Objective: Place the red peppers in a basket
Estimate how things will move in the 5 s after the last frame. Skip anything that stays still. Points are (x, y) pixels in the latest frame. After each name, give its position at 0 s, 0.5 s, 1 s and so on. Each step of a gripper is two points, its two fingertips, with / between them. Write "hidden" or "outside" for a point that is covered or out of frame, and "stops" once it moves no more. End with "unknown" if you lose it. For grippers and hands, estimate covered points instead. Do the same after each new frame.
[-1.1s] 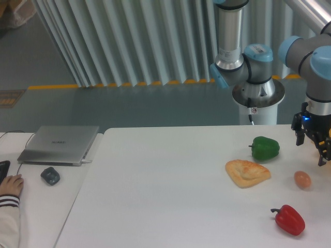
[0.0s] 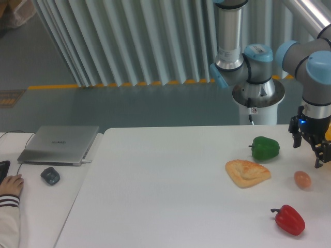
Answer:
gripper: (318, 166)/(297, 148) (309, 173)/(282, 158) (317, 176)/(283, 171) (313, 187)/(278, 188) (296, 200)/(265, 206) (300, 206)/(271, 216) (309, 207)/(284, 222) (304, 211)/(279, 225) (304, 213)/(279, 227) (303, 216)/(284, 227) (302, 216)/(285, 225)

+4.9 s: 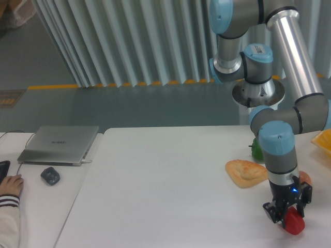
red bell pepper: (292, 220) (293, 204) (294, 187) (309, 172) (327, 156) hidden hidden hidden hidden hidden hidden
gripper: (302, 217)/(285, 226) (302, 206)/(282, 212) (307, 187)/(284, 188) (320, 176)/(299, 169) outside/(324, 149) outside outside outside outside outside (324, 167)/(303, 147)

